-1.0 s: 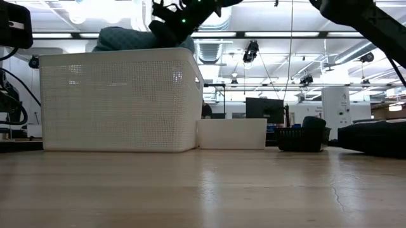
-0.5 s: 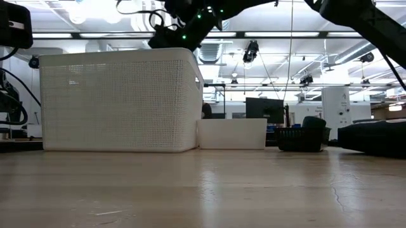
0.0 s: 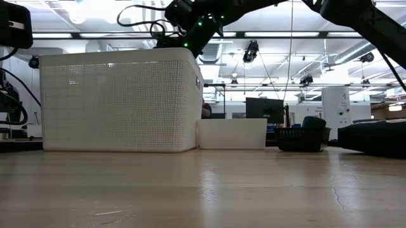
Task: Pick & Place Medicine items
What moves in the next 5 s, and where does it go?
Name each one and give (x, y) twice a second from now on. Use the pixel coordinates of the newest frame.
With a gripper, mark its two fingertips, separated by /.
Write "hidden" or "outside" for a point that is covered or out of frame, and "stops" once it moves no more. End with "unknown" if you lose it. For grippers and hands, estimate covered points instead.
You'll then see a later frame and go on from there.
robot's right gripper: (161, 84)/(166, 85) (153, 80)/(164, 83) (152, 76)/(165, 80) outside/(158, 13) outside outside outside (315, 11)/(296, 26) (336, 45)/(314, 56) (342, 43)/(318, 54) (342, 43)/(318, 55)

